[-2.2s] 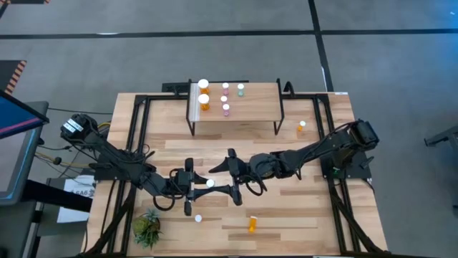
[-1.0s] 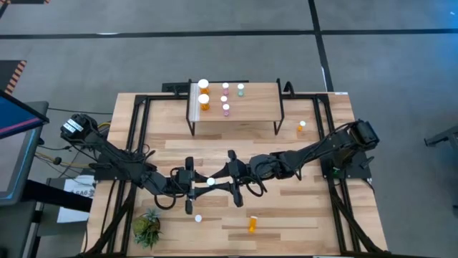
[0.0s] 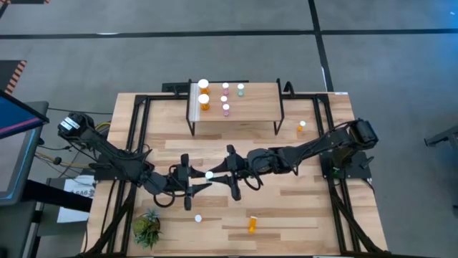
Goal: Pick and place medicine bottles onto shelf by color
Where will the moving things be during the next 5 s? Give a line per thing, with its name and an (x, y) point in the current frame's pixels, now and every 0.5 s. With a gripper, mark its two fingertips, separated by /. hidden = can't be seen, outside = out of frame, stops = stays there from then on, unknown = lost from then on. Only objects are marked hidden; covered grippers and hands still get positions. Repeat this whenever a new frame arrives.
green bottle with white cap: (209, 176) (209, 163) (217, 138) (231, 119) (236, 110) (242, 100) (241, 100) (241, 103) stops
robot's left gripper: (212, 176)/(213, 184) (203, 166)/(207, 177) (190, 162)/(195, 172) (189, 162)/(194, 172) (187, 158)/(193, 168) (188, 149)/(195, 157) stops
robot's right gripper: (209, 178)/(209, 171) (207, 164)/(208, 158) (212, 138)/(214, 132) (232, 115)/(235, 110) (241, 105)/(244, 100) (241, 99)/(244, 95) (239, 100)/(242, 95) (239, 102)/(242, 98) stops

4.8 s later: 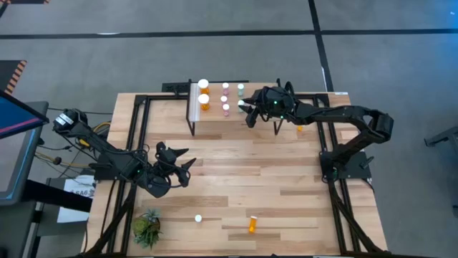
robot's left gripper: (189, 150)/(196, 158) (190, 150)/(196, 159) (190, 148)/(197, 156) (200, 142)/(206, 150) (206, 128)/(212, 137) (211, 133)/(215, 143) (211, 141)/(214, 151) (209, 135)/(213, 145) (212, 141)/(215, 151) (211, 142)/(214, 152) (209, 138)/(214, 148)
robot's right gripper: (238, 106)/(242, 100) (241, 106)/(245, 99) (250, 114)/(253, 105) (255, 120)/(257, 110) (263, 119)/(265, 110) (262, 134)/(263, 125) (254, 151)/(255, 142) (252, 150)/(253, 140) (262, 153)/(263, 144) (290, 127)/(297, 122) (296, 123)/(303, 117)

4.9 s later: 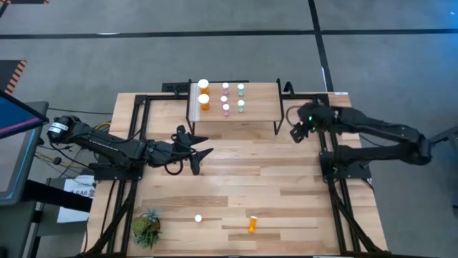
orange bottle with white cap: (301, 126) (301, 126) (301, 126) (301, 126) (298, 139) (292, 168) (296, 178) (297, 180) (297, 179) (298, 179) hidden
robot's right gripper: (293, 126)/(299, 120) (299, 127)/(305, 122) (299, 125)/(306, 121) (298, 125)/(304, 122) (299, 126)/(304, 123) (300, 130)/(305, 127) (293, 136)/(298, 133) (289, 170)/(291, 164) (301, 195)/(304, 190) (311, 192)/(315, 188) (306, 181)/(310, 177)

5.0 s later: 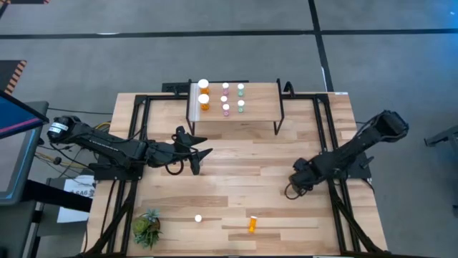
orange bottle with white cap: hidden hidden hidden hidden (292, 180) (292, 180) hidden (285, 172) (272, 169) (258, 166) (246, 163)
robot's left gripper: (208, 139)/(213, 149) (208, 139)/(213, 149) (208, 139)/(213, 149) (208, 139)/(213, 149) (208, 139)/(213, 149) (208, 140)/(213, 149) (208, 140)/(213, 150) (208, 140)/(213, 150) (208, 140)/(213, 150) (211, 144)/(214, 154) (229, 160)/(228, 172)
robot's right gripper: (306, 181)/(310, 177) (303, 177)/(307, 173) (302, 176)/(306, 172) (287, 171)/(290, 167) (285, 173)/(288, 169) (287, 178)/(293, 171) (286, 183)/(294, 176) (287, 180)/(294, 173) (287, 178)/(289, 175) (259, 179)/(260, 173) (247, 169)/(246, 161)

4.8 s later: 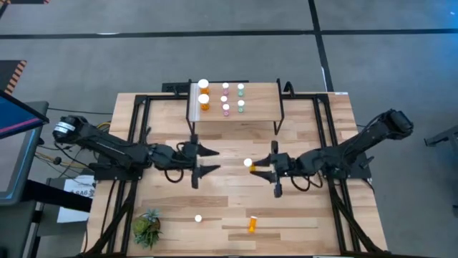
orange bottle with white cap: (250, 165) (242, 160) (238, 159) (238, 160) (238, 161) (237, 162) (232, 162) (231, 162) (231, 161) (226, 159) (225, 160)
robot's left gripper: (219, 153)/(220, 165) (237, 159)/(237, 171) (238, 156)/(239, 168) (236, 150)/(239, 162) (237, 154)/(239, 164) (238, 155)/(239, 165) (238, 156)/(239, 165) (238, 156)/(239, 166) (238, 158)/(239, 164) (233, 156)/(234, 162) (231, 157)/(232, 162)
robot's right gripper: (250, 172)/(250, 165) (240, 165)/(239, 158) (237, 166)/(237, 159) (237, 168)/(237, 161) (238, 168)/(237, 161) (238, 169)/(237, 162) (228, 171)/(228, 164) (231, 171)/(231, 164) (231, 171)/(231, 164) (235, 173)/(235, 161) (240, 169)/(240, 155)

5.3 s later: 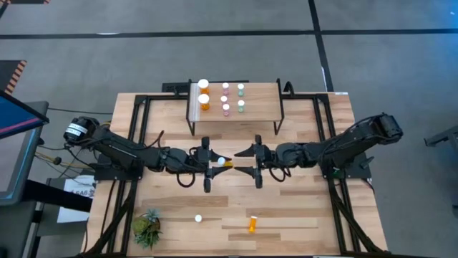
robot's left gripper: (232, 159)/(233, 165) (232, 160)/(233, 165) (233, 158)/(233, 164) (232, 160)/(232, 166) (230, 163)/(231, 169) (230, 166)/(230, 171) (230, 166)/(230, 172) (231, 169)/(230, 175) (231, 169)/(230, 175) (231, 168)/(230, 175) (229, 160)/(230, 172)
robot's right gripper: (234, 168)/(235, 155) (233, 166)/(234, 154) (230, 166)/(231, 153) (234, 166)/(235, 153) (241, 167)/(240, 153) (228, 174)/(226, 160) (228, 175)/(226, 161) (228, 176)/(226, 162) (227, 173)/(226, 165) stops

